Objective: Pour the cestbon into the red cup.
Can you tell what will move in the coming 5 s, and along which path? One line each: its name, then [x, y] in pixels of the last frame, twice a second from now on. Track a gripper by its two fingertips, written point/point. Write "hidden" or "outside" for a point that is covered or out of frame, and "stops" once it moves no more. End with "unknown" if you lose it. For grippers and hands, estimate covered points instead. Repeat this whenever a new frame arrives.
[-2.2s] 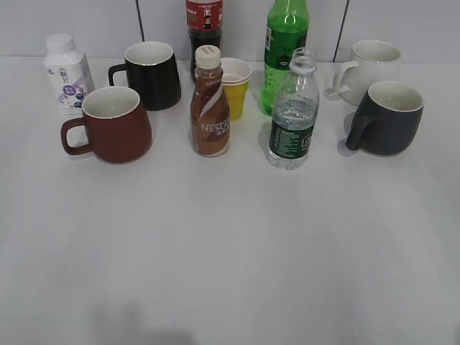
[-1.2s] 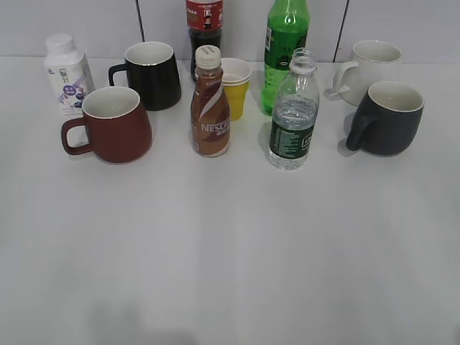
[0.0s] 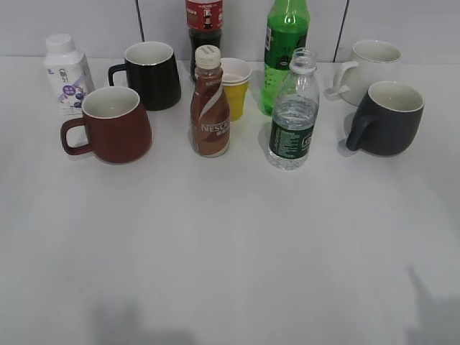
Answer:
red mug: [111, 125] [111, 125] [111, 125] [111, 125] [111, 125] [111, 125] [112, 125] [114, 125] [114, 125] [115, 124] [122, 120]
robot's left gripper: outside outside outside [4, 149]/[37, 150] [40, 169]/[68, 171] [46, 143]/[72, 147] [51, 141]/[76, 143] [57, 129]/[80, 131] [58, 124]/[81, 127] [64, 111]/[86, 115] [77, 109]/[98, 114]
robot's right gripper: outside outside [447, 116]/outside [417, 80]/outside [371, 71]/[419, 62] [359, 80]/[403, 75] [354, 87]/[398, 83] stops

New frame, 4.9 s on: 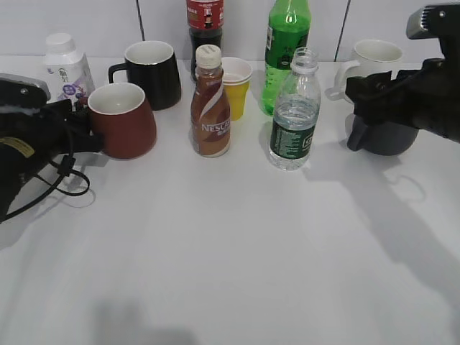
red mug: [119, 121] [129, 119] [128, 122] [120, 125] [113, 118] [133, 133] [166, 158] [195, 174] [217, 168] [225, 179] [227, 185]
clear water bottle with green label: [294, 113] [294, 113] [294, 113] [294, 112] [295, 109] [297, 98] [299, 83] [298, 76] [290, 91] [290, 88] [289, 83]
robot's left gripper: [72, 107]/[94, 111] [94, 101]/[106, 104] [97, 107]/[100, 108] [83, 119]/[86, 119] [75, 101]/[78, 102] [87, 108]/[89, 109] [134, 126]/[136, 128] [169, 135]/[171, 137] [195, 131]/[197, 133] [204, 136]/[206, 139] [207, 140]/[209, 143]
robot's right gripper: [353, 87]/[397, 82] [353, 87]/[396, 82] [343, 94]/[385, 85] [306, 118]/[344, 104] [279, 124]/[313, 113] [268, 117]/[295, 106] [274, 124]/[300, 107] [275, 103]/[294, 69] [271, 113]/[278, 72] [276, 105]/[278, 63] [277, 95]/[275, 53]

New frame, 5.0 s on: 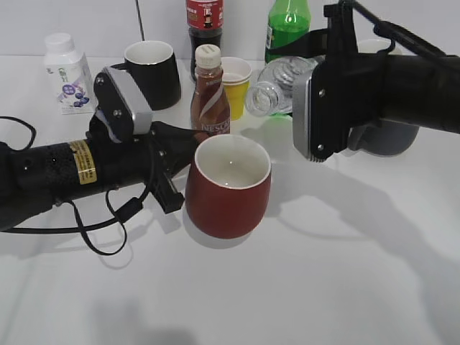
red mug: [226, 185] [232, 190] [243, 191] [243, 192] [243, 192] [243, 193] [243, 194] [243, 195] [243, 195] [243, 194] [242, 185]
robot's left gripper: [207, 140]/[208, 142] [213, 143]/[214, 146] [224, 144]/[225, 146] [224, 144]/[225, 147] [224, 144]/[225, 147] [224, 145]/[225, 147] [223, 145]/[225, 148] [224, 146]/[225, 148] [224, 146]/[225, 148] [224, 146]/[225, 149] [223, 139]/[224, 141]
robot's right gripper: [277, 95]/[275, 53] [277, 94]/[273, 52] [277, 93]/[272, 52] [278, 92]/[271, 52] [279, 91]/[270, 53] [278, 90]/[268, 52] [278, 88]/[267, 51] [278, 86]/[266, 49] [278, 86]/[266, 49] [277, 86]/[266, 49] [274, 88]/[270, 47]

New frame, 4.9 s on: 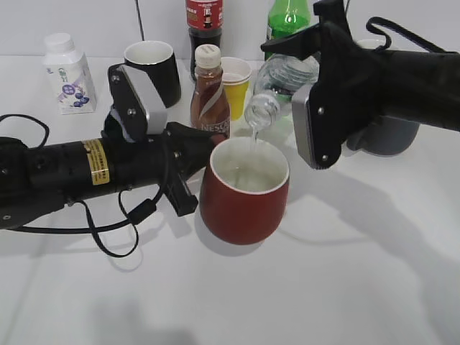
red mug: [244, 190] [233, 159] [197, 132] [152, 123] [129, 117] [133, 118] stops
clear water bottle with green label: [288, 79] [286, 67] [295, 25] [311, 41] [312, 62] [308, 72] [307, 74] [304, 88] [303, 96] [302, 100] [301, 102]
robot's left gripper: [224, 142]/[225, 144] [210, 120]/[212, 122] [170, 95]/[172, 96] [112, 97]/[115, 99] [86, 100]/[89, 100] [98, 106]/[100, 106] [96, 100]/[104, 101] [86, 114]/[101, 118] [73, 102]/[90, 107] [62, 66]/[81, 72] [58, 63]/[77, 69]
robot's right gripper: [275, 88]/[269, 47] [268, 85]/[274, 41] [260, 32]/outside [285, 41]/[318, 27] [282, 71]/[312, 61] [278, 79]/[308, 69] [278, 79]/[308, 69] [277, 96]/[305, 87] [279, 101]/[307, 92] [278, 107]/[307, 97] [274, 109]/[311, 97]

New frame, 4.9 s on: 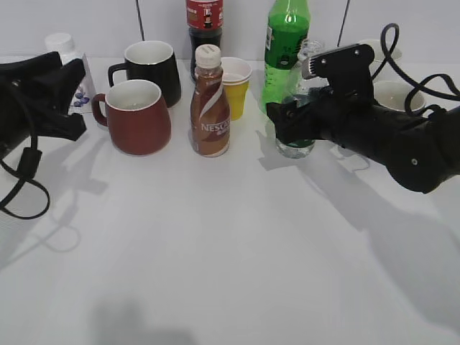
robot's left gripper: [57, 60]/[77, 66] [48, 71]/[67, 75] [20, 82]/[40, 83] outside outside outside outside outside outside stops
robot's right gripper: [273, 108]/[310, 96] [284, 115]/[323, 108] [301, 133]/[342, 125] [339, 169]/[383, 156] [451, 229]/outside outside outside outside outside outside outside

